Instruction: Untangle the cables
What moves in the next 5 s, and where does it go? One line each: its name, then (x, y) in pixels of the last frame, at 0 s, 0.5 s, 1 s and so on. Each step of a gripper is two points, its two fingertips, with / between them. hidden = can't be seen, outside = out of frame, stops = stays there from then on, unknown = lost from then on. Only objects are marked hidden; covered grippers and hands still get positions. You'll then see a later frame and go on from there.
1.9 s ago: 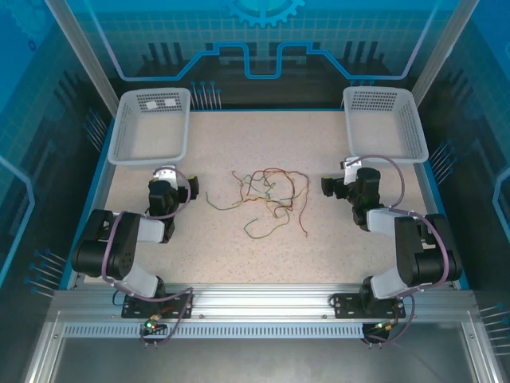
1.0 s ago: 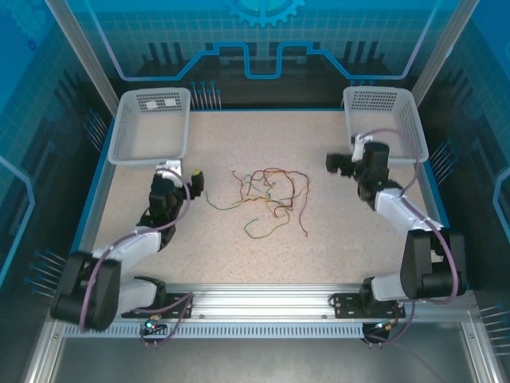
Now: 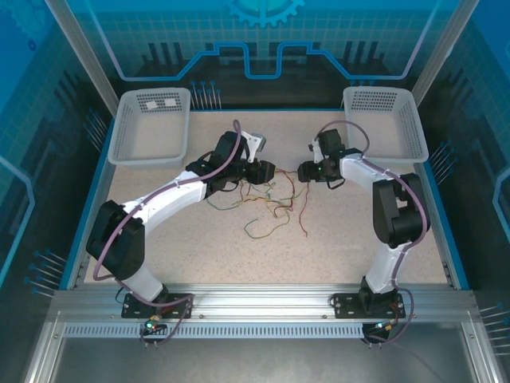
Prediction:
red cable: (294, 191) (294, 191) (292, 187) (293, 178) (297, 162) (305, 153) (299, 158) (298, 159) (301, 162) (300, 170) (298, 174)
yellow-green cable: (286, 185) (286, 185) (285, 181) (285, 170) (288, 154) (295, 147) (295, 152) (295, 154) (299, 159) (298, 168) (295, 172)
red cable: (257, 195) (257, 195) (257, 195) (257, 195) (258, 195) (262, 192) (275, 186) (279, 184) (280, 184) (279, 187) (279, 192)
yellow-green cable: (265, 218) (265, 218) (265, 218) (266, 218) (267, 219) (268, 216) (272, 209) stops
red cable: (275, 185) (275, 185) (275, 185) (274, 183) (271, 184) (278, 177) (281, 185) (278, 194) (276, 195) (274, 199) (273, 203)
yellow-green cable: (269, 186) (269, 186) (269, 185) (269, 183) (267, 179) (272, 171) (277, 178) (275, 184) (274, 184) (272, 187) (272, 192)
green cable: (238, 197) (238, 197) (238, 197) (237, 201) (236, 207) (246, 191) (259, 189) (260, 190) (260, 189) (257, 196) (257, 201)
robot's left gripper: (259, 166)/(273, 170) (259, 167)/(273, 171) (258, 169)/(272, 173) (245, 159)/(262, 165) (234, 147)/(252, 152) (240, 145)/(257, 152) (253, 154)/(267, 163) (269, 175)/(276, 183) (274, 178)/(276, 180) (254, 172)/(264, 183) (256, 168)/(266, 189)
robot's right gripper: (302, 176)/(318, 176) (302, 179)/(311, 178) (304, 178)/(304, 178) (306, 163)/(307, 162) (311, 149)/(311, 149) (323, 143)/(324, 143) (313, 148)/(313, 148) (313, 148)/(314, 148) (316, 148)/(316, 148) (318, 161)/(318, 161) (313, 166)/(314, 165)

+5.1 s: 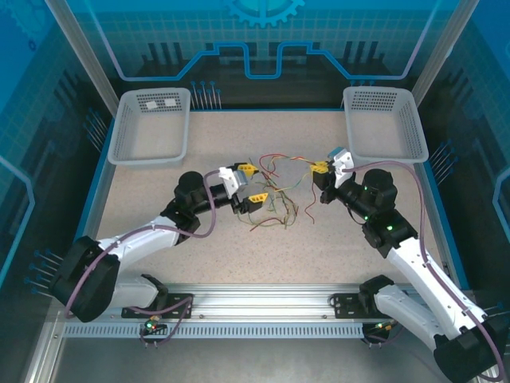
red cable: (297, 175) (297, 174) (297, 173) (299, 170) (305, 165) (314, 160) (323, 154) (306, 167) (294, 177) stops
yellow-green cable: (294, 172) (294, 172) (293, 170) (294, 165) (298, 160) (305, 154) (312, 148) (298, 165) (287, 176) (283, 176) (280, 175)
red cable: (279, 193) (280, 194) (279, 193) (285, 203) (289, 209) (285, 206) (282, 203) stops
yellow-green cable: (273, 211) (273, 211) (273, 210) (282, 222) (284, 229) (272, 222) (260, 216) (257, 211) stops
red cable: (273, 204) (273, 205) (273, 204) (274, 206) (273, 203) (265, 191) (257, 179) (270, 168) (277, 164) stops
yellow-green cable: (273, 192) (273, 194) (273, 193) (274, 196) (271, 194) (262, 181) (253, 169) (267, 160) (274, 157) stops
green cable: (257, 201) (259, 202) (258, 200) (258, 202) (256, 198) (249, 183) (242, 169) (242, 158) stops
robot's left gripper: (258, 171)/(267, 193) (262, 179)/(270, 197) (266, 169)/(274, 184) (271, 171)/(271, 173) (267, 170)/(268, 170) (252, 170)/(253, 171) (228, 151)/(244, 158) (222, 141)/(247, 156) (243, 163)/(254, 185) (255, 170)/(260, 182) (259, 176)/(259, 176)
robot's right gripper: (313, 166)/(313, 165) (314, 164)/(314, 164) (313, 164)/(313, 164) (317, 161)/(317, 161) (319, 160)/(320, 160) (345, 156)/(345, 156) (340, 150)/(340, 150) (326, 158)/(326, 158) (310, 169)/(310, 169) stops

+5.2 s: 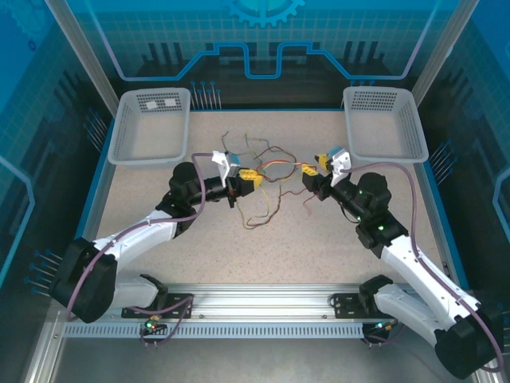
red cable: (292, 176) (294, 178) (296, 179) (297, 178) (300, 174) (302, 169) (300, 170) (296, 175) (300, 180) (300, 176) (308, 163)
robot's left gripper: (261, 177)/(261, 177) (267, 169)/(268, 170) (272, 173)/(272, 173) (274, 178)/(275, 178) (274, 178)/(275, 178) (273, 177)/(273, 178) (269, 174)/(270, 174) (269, 174)/(269, 174) (271, 179)/(271, 179) (271, 179)/(271, 179) (267, 176)/(267, 176)
robot's right gripper: (304, 166)/(316, 157) (309, 165)/(337, 147) (286, 181)/(305, 154) (278, 173)/(291, 150) (279, 164)/(279, 164) (294, 147)/(294, 147) (342, 127)/(343, 127) (299, 161)/(315, 135) (279, 177)/(284, 148) (278, 165)/(278, 162) (293, 142)/(293, 142)

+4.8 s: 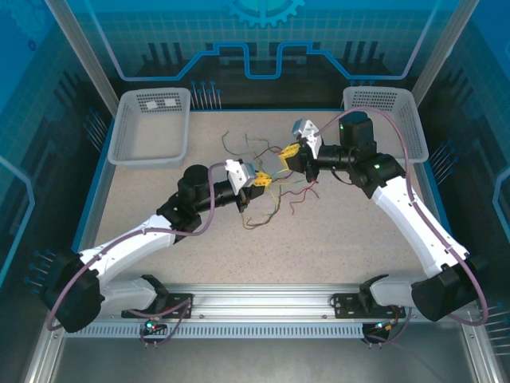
red cable: (300, 174) (321, 147) (349, 156) (357, 156) (359, 154) (360, 158) (361, 162) (359, 159) (359, 156) (362, 144) (364, 132)
yellow-green cable: (278, 180) (269, 166) (254, 153) (222, 144) (190, 136) (172, 134) (163, 131) (164, 133) (163, 140) (163, 142) (163, 144)
robot's left gripper: (270, 180)/(270, 180) (251, 163)/(252, 163) (232, 156)/(232, 156) (199, 142)/(200, 142) (170, 136)/(170, 136) (141, 128)/(141, 128) (139, 130)/(149, 123) (135, 118)/(150, 111) (139, 122)/(154, 116) (259, 161)/(274, 171) (272, 167)/(286, 178)
robot's right gripper: (281, 157)/(281, 156) (315, 134)/(316, 134) (356, 130)/(356, 130) (375, 133)/(375, 133) (369, 130)/(370, 130) (372, 129)/(372, 129) (373, 129)/(373, 129) (370, 130)/(371, 130) (367, 131)/(368, 131) (367, 93)/(367, 93) (392, 69)/(393, 69)

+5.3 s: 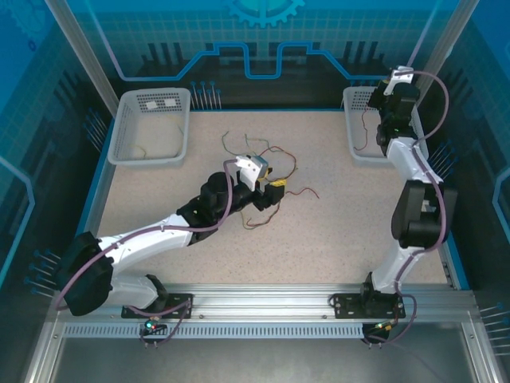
red cable: (366, 124) (369, 127) (374, 128) (382, 128) stops
red cable: (280, 205) (280, 205) (280, 205) (280, 205) (280, 205) (280, 205) (280, 205) (280, 205) (281, 197) (282, 183) (284, 169)
yellow-green cable: (257, 209) (257, 209) (257, 209) (257, 209) (257, 209) (257, 209) (257, 209) (257, 209) (260, 205) (265, 199) (270, 192)
robot's left gripper: (272, 170)/(285, 181) (270, 172)/(285, 183) (262, 169)/(281, 181) (240, 158)/(259, 161) (254, 185)/(269, 190) (254, 209)/(270, 216) (253, 218)/(266, 223) (255, 220)/(265, 224) (260, 221)/(261, 222) (268, 202)/(269, 203) (269, 187)/(270, 187)
robot's right gripper: (385, 83)/(386, 83) (382, 106)/(390, 109) (380, 111)/(404, 122) (316, 146)/(340, 145) (287, 198)/(304, 193) (294, 188)/(315, 191) (292, 188)/(311, 193) (289, 191)/(308, 198) (289, 190)/(306, 197) (292, 185)/(311, 189) (288, 188)/(305, 177)

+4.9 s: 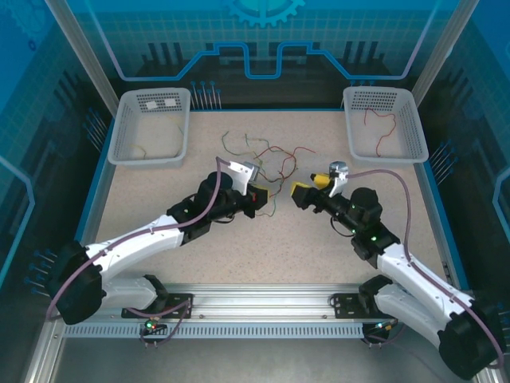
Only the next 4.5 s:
red cable: (284, 172) (284, 159) (273, 157) (256, 162) (243, 169) (253, 183) (263, 197) (271, 210) (276, 219) (281, 228)
yellow-green cable: (269, 194) (272, 184) (278, 180) (286, 181) (294, 179) (296, 171) (298, 162) (293, 160) (277, 166) (261, 172)
robot's left gripper: (268, 191)/(269, 192) (269, 176)/(270, 177) (258, 172)/(259, 173) (243, 172)/(244, 172) (221, 173)/(222, 173) (195, 174)/(196, 173) (229, 191)/(230, 192) (269, 201)/(272, 203) (262, 188)/(271, 197) (266, 186)/(277, 208)
robot's right gripper: (293, 182)/(311, 176) (264, 205)/(275, 191) (278, 184)/(279, 183) (294, 182)/(295, 182) (325, 177)/(325, 177) (344, 172)/(344, 172) (334, 168)/(335, 167) (312, 167)/(313, 167) (306, 170)/(306, 170) (282, 183)/(282, 183)

